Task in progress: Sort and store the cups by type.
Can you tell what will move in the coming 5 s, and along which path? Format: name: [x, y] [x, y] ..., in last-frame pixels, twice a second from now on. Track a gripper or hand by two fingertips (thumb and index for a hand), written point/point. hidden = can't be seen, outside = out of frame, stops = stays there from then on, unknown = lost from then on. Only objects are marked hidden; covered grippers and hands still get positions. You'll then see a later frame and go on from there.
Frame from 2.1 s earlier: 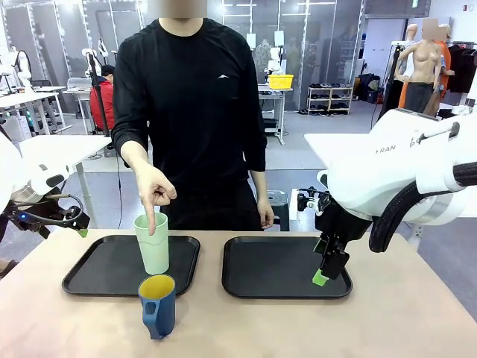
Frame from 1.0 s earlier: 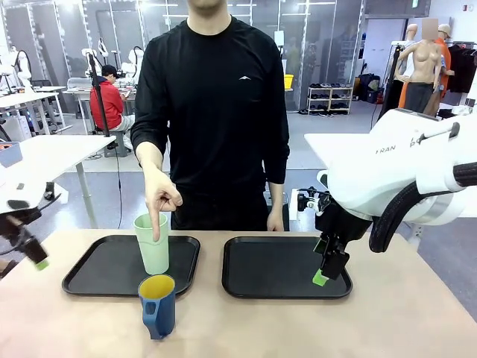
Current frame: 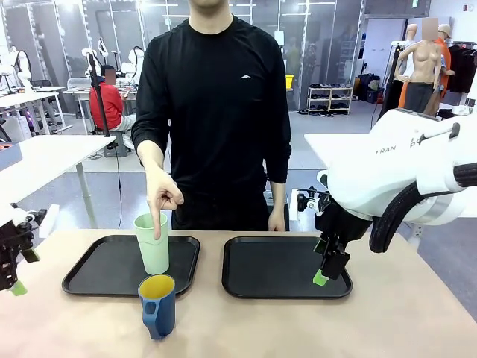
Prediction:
hand on the left: [181, 202]/[157, 239] [181, 204]/[158, 240] [181, 205]/[158, 241] [182, 206]/[159, 242] [184, 208]/[161, 244] [185, 210]/[162, 245] [185, 211]/[163, 247] [186, 211]/[164, 248] [183, 211]/[160, 247] stops
robot's left gripper: [21, 293]/[36, 261] [20, 294]/[35, 261] [21, 294]/[37, 262] [51, 297]/[69, 264] [82, 307]/[99, 273] [81, 306]/[97, 273] [86, 321]/[107, 287] [95, 317]/[114, 284] [106, 300]/[122, 271] stops

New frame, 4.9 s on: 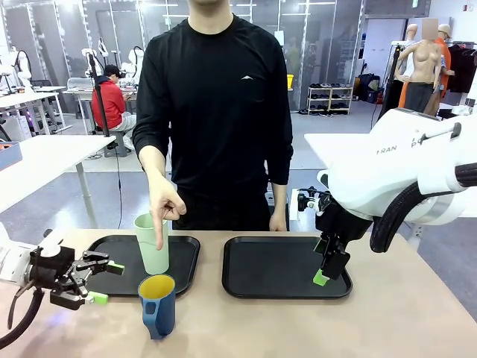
blue mug with yellow interior: [157, 306] [157, 306] [157, 306] [157, 306] [158, 306] [160, 306] [161, 304] [165, 299] [168, 300] [171, 299] [184, 292]
hand on the left: [183, 213]/[160, 249] [184, 213]/[160, 249] [184, 213]/[162, 249] [186, 214]/[163, 250] [186, 216]/[163, 252] [186, 216]/[164, 252] [186, 215]/[164, 251] [191, 197]/[176, 223] [182, 200]/[178, 205] [169, 224]/[163, 227] [169, 223]/[163, 227]
robot's left gripper: [107, 300]/[123, 271] [123, 306]/[140, 277] [132, 312]/[150, 283] [142, 315]/[160, 287] [148, 318]/[167, 290] [154, 321]/[173, 293] [161, 324]/[181, 296] [171, 314]/[184, 296] [168, 314]/[184, 293] [177, 313]/[191, 292] [176, 313]/[190, 292]

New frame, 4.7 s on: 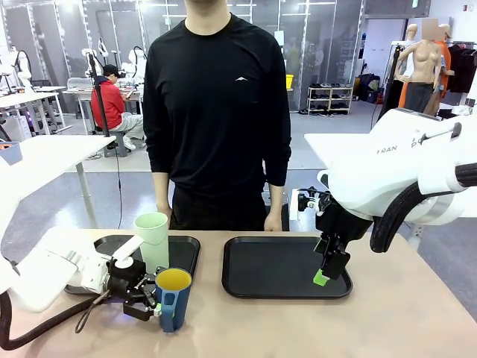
blue mug with yellow interior: [172, 299] [192, 287] [211, 275] [229, 263] [229, 265] [229, 265] [238, 244] [254, 246] [259, 248] stops
robot's left gripper: [176, 313]/[190, 292] [184, 312]/[197, 291] [215, 282]/[221, 261] [238, 273]/[240, 253] [238, 275]/[240, 255] [238, 275]/[240, 255] [250, 252]/[246, 236] [266, 253]/[260, 237] stops

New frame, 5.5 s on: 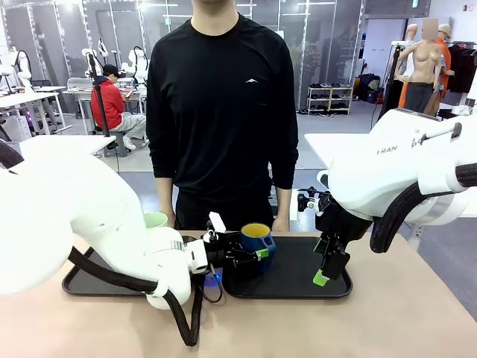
light green cup: [152, 242] [152, 242] [152, 242] [151, 242] [142, 241] [138, 241] stops
black tray: [133, 265] [133, 265] [133, 265] [132, 265] [124, 263] stops
robot's left gripper: [269, 252]/[260, 238] [270, 254]/[260, 239] [269, 257]/[257, 238] [270, 263]/[258, 243] [257, 263]/[244, 244] [252, 265]/[239, 246] [247, 262]/[234, 243] [242, 271]/[229, 250] [226, 303]/[216, 277] [177, 279]/[173, 255] [173, 281]/[170, 256]

